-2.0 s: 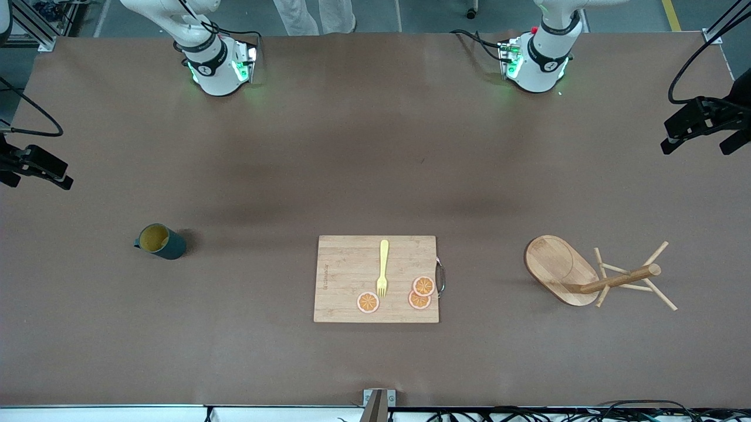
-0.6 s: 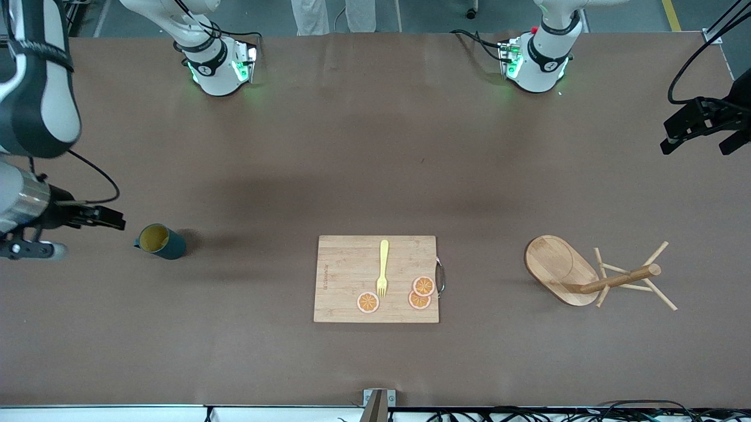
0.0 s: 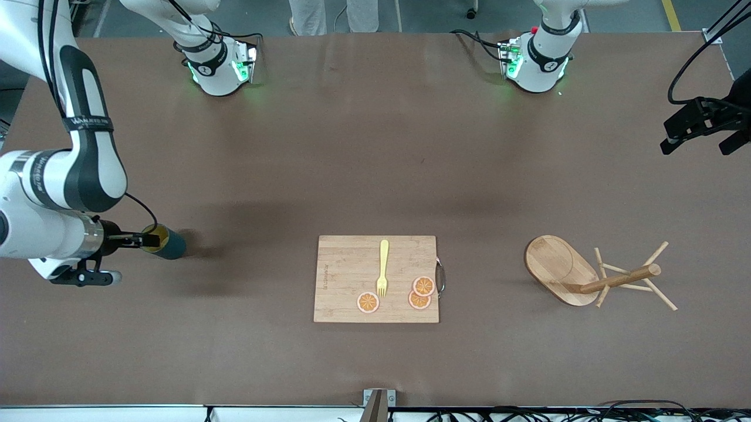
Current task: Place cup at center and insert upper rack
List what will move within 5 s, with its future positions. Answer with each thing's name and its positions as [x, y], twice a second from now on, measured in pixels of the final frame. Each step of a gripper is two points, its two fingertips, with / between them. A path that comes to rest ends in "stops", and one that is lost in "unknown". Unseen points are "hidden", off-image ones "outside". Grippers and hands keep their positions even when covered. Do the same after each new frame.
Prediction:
dark teal cup: [161, 241] [161, 241] [161, 241] [166, 241] [176, 240] [243, 232] hidden hidden [391, 175] [399, 174] [403, 174]
robot's left gripper: [665, 151]/[719, 151] [664, 150]/[718, 151] [665, 151]/[719, 151] [665, 151]/[718, 151] [665, 151]/[718, 151] [665, 151]/[719, 151] [666, 151]/[719, 151] [666, 151]/[719, 151] [666, 151]/[719, 151] [666, 151]/[719, 151] [654, 157]/[704, 155]
robot's right gripper: [123, 240]/[156, 241] [143, 242]/[172, 242] [156, 236]/[180, 237] [169, 236]/[171, 236] [178, 235]/[179, 235] [243, 223]/[245, 223] [322, 193]/[323, 193] [373, 178]/[375, 178] [407, 159]/[408, 159] [413, 163]/[414, 163] [418, 164]/[420, 164]

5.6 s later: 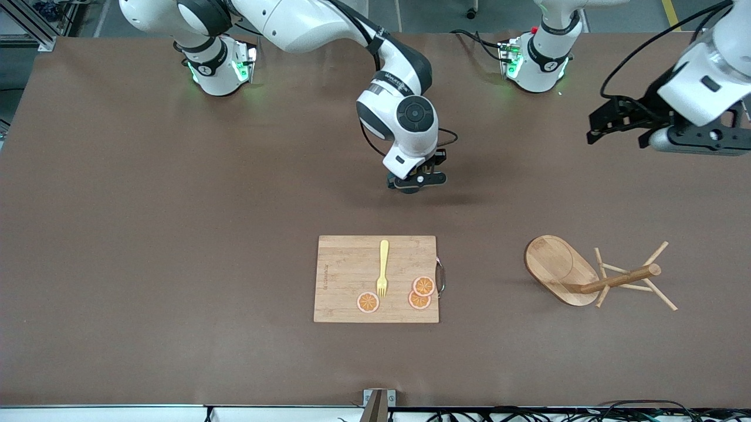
robot's left gripper: [589, 140]/[636, 143] [565, 136]/[612, 140] [520, 128]/[565, 131] [450, 115]/[493, 114] [380, 103]/[419, 98] [348, 108]/[382, 99] [345, 120]/[376, 108] [354, 134]/[382, 121] [363, 151]/[390, 138] [364, 163]/[390, 150] [359, 165]/[386, 153]
robot's right gripper: [412, 166]/[427, 165] [387, 154]/[424, 153] [260, 212]/[298, 224] [128, 244]/[165, 258] [39, 231]/[81, 241] outside/[43, 225] [1, 212]/[50, 213] [11, 207]/[60, 207] [10, 198]/[60, 198] stops

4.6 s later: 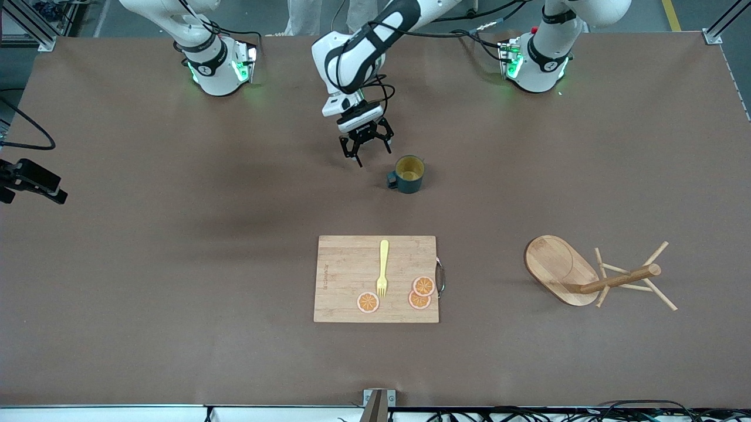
robot's left gripper: [362, 165]/[389, 152] [361, 167]/[388, 155] [358, 177]/[385, 165] [363, 181]/[387, 169] [365, 184]/[389, 173] [367, 186]/[391, 175] [369, 190]/[393, 178] [370, 194]/[393, 184] [379, 196]/[388, 192] [380, 198]/[381, 197] [375, 193]/[377, 192]

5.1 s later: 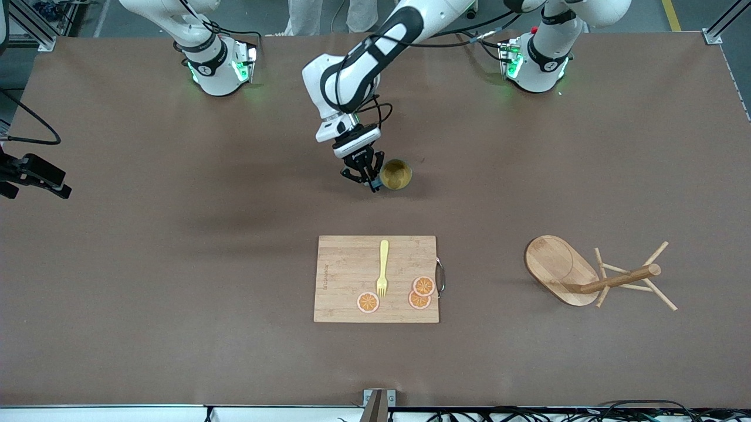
dark teal cup: [394, 175] [413, 175] [446, 180] [490, 190] [515, 191] [553, 204] [556, 216] [563, 228] [573, 238] [582, 243] [592, 249]
robot's left gripper: [375, 191]/[376, 190] [382, 189]/[384, 188] [407, 190]/[408, 189] [453, 199]/[455, 197] [494, 217]/[494, 215] [537, 232]/[538, 230] [547, 244]/[547, 242] [553, 256]/[554, 254] [564, 265]/[565, 263] [572, 269]/[572, 267] [585, 276]/[585, 274]
robot's right gripper: [17, 194]/[66, 194] [17, 194]/[67, 194] [17, 194]/[67, 194] [22, 194]/[72, 193] [20, 194]/[69, 193] [20, 193]/[69, 193] [17, 188]/[67, 188] [16, 177]/[66, 176] stops

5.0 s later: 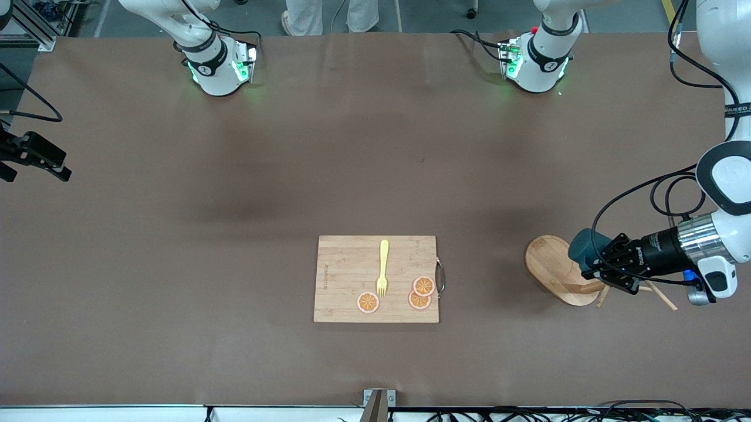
dark teal cup: [591, 249] [600, 254] [599, 257] [598, 267] stops
robot's left gripper: [585, 276]/[585, 274] [594, 280]/[594, 278] [600, 289]/[599, 275] [608, 301]/[604, 265] [625, 298]/[620, 263] [664, 285]/[661, 250] [678, 243]/[695, 218] [676, 187]/[721, 181] [695, 159]/[748, 162] [671, 153]/[723, 156] [653, 154]/[705, 155]

